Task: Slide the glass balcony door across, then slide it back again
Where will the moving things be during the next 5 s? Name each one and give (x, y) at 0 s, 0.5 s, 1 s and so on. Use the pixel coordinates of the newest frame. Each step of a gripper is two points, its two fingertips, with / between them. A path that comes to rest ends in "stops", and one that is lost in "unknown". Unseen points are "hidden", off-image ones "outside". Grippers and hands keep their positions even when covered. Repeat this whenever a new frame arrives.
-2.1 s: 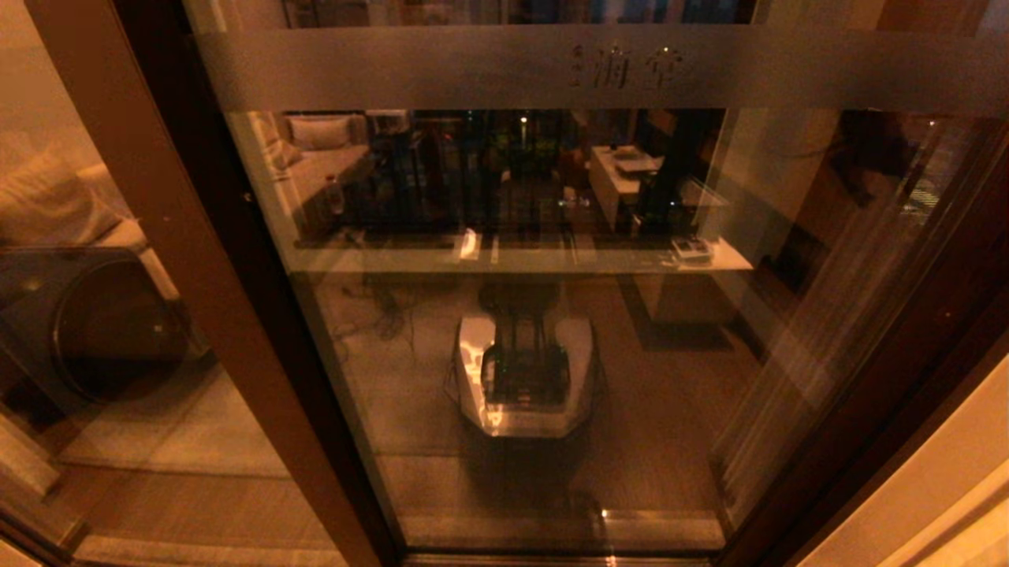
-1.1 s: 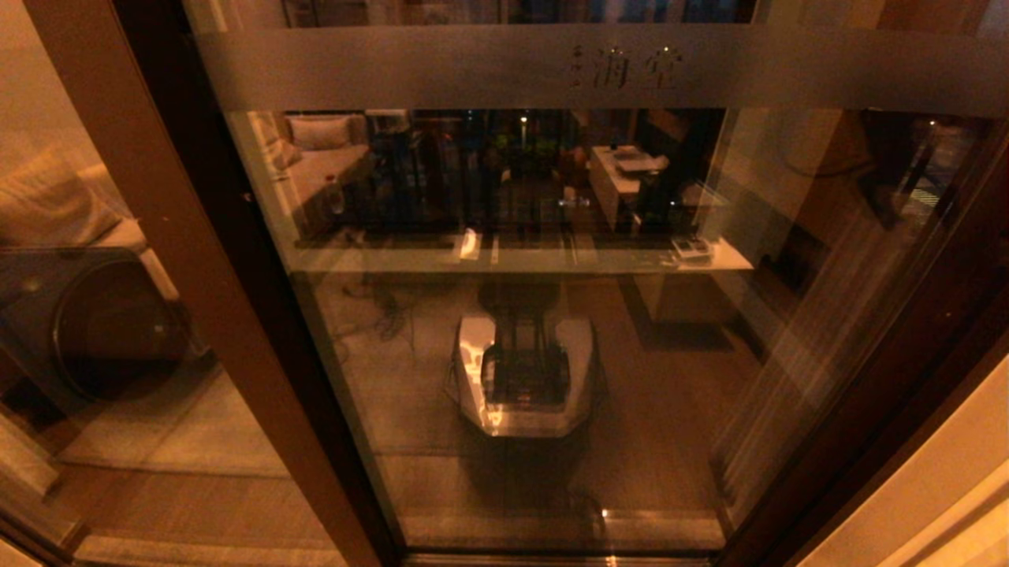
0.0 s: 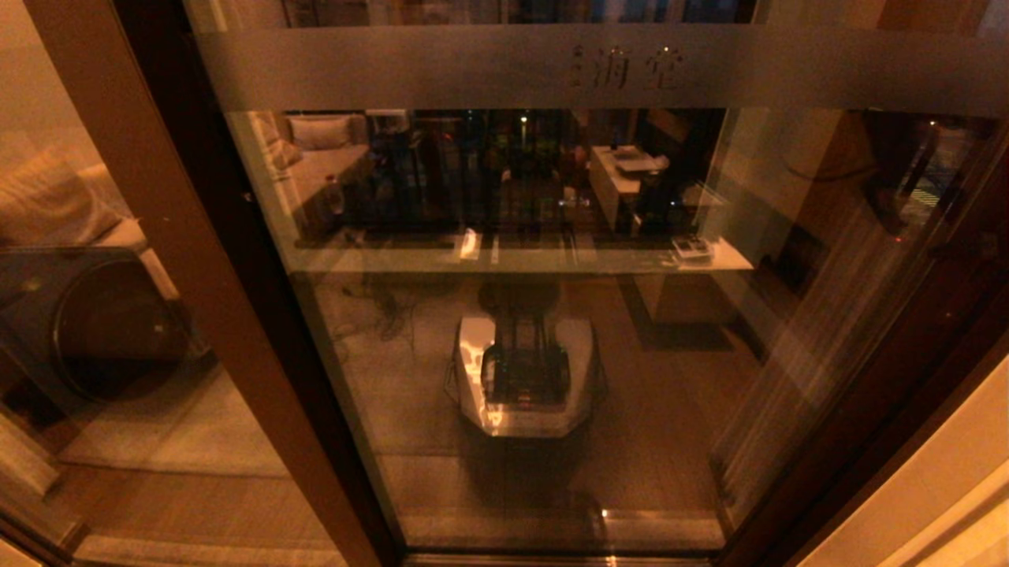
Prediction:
right gripper: outside (975, 250)/(975, 256) (962, 247)/(962, 253) (952, 246)/(952, 252) (950, 246)/(950, 252) (960, 249)/(960, 255) (952, 247)/(952, 253) (933, 243)/(933, 249) (919, 242)/(919, 249) (910, 241)/(910, 248) (895, 242)/(895, 248)

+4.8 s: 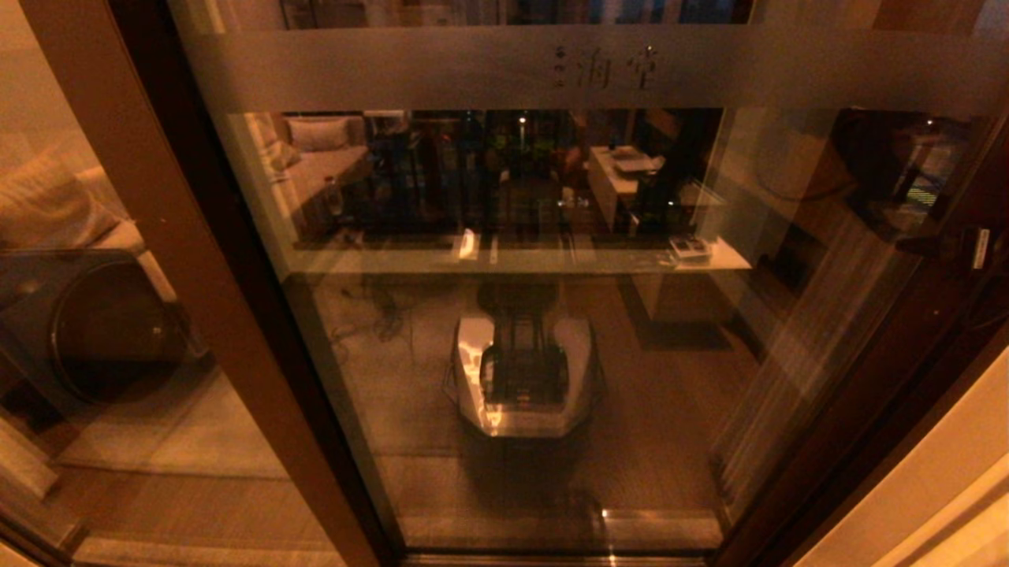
sliding glass balcony door: (594, 255) (577, 255) (573, 255) stops
right gripper: (902, 241)/(902, 247) (884, 242)/(884, 249) (881, 247)/(881, 254) (881, 252)/(881, 258) (895, 253)/(895, 259) (907, 255)/(907, 261) (888, 255)/(888, 261) (874, 255)/(874, 261) (869, 255)/(869, 261) (860, 257)/(860, 263) (859, 257)/(859, 263)

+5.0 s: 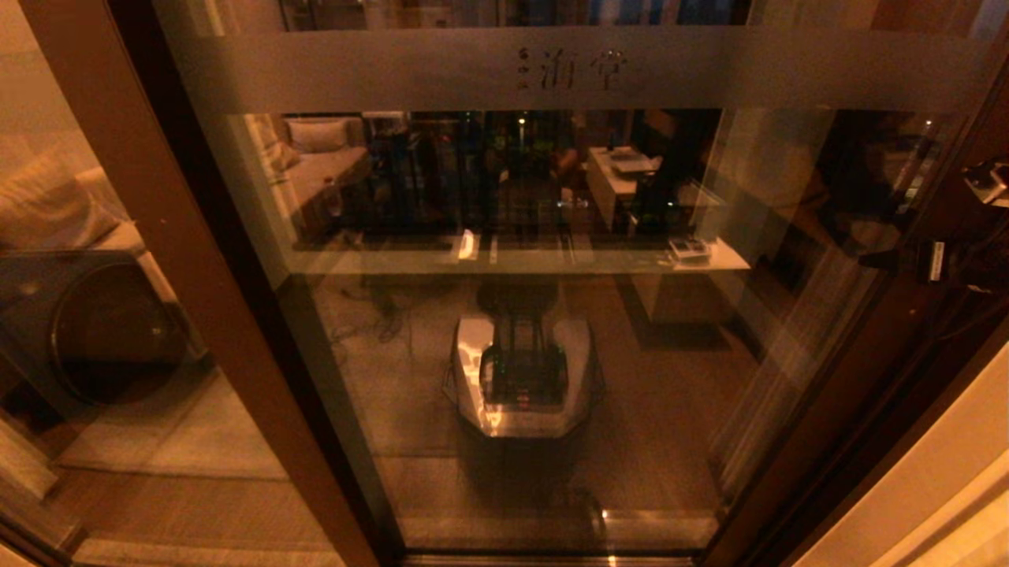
sliding glass balcony door: (566, 255) (548, 254) (517, 254) (487, 255) (482, 255) (482, 255) (482, 255) (482, 255) (478, 255) (454, 255) (403, 255)
right gripper: (859, 257)/(859, 263) (849, 257)/(849, 263) (839, 269)/(839, 276) (834, 282)/(834, 290) (910, 279)/(910, 287) outside (919, 209)/(919, 216) (902, 204)/(902, 211) (890, 204)/(890, 211) (875, 205)/(875, 211) (830, 205)/(830, 211)

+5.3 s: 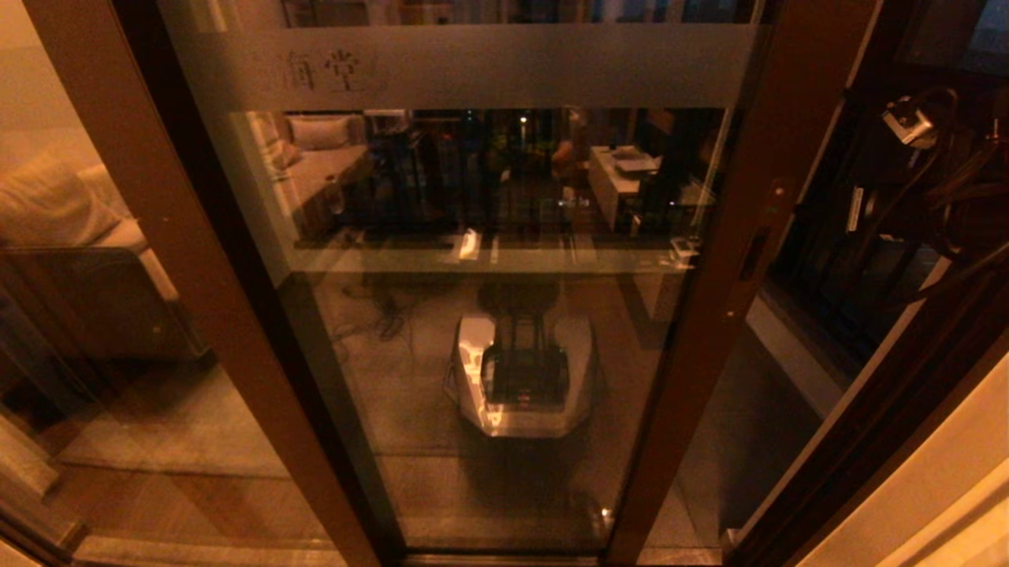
sliding glass balcony door: (372, 255) (358, 255) (344, 255) (330, 255) (309, 255) (288, 255) (270, 255) (259, 255) stops
right gripper: (798, 206)/(798, 213) (775, 212)/(775, 218) (753, 217)/(753, 223) (730, 222)/(730, 229) (701, 226)/(701, 232) (672, 229)/(672, 235) (646, 235)/(646, 242) (630, 242)/(630, 248) (670, 237)/(670, 244) (749, 224)/(749, 230) outside

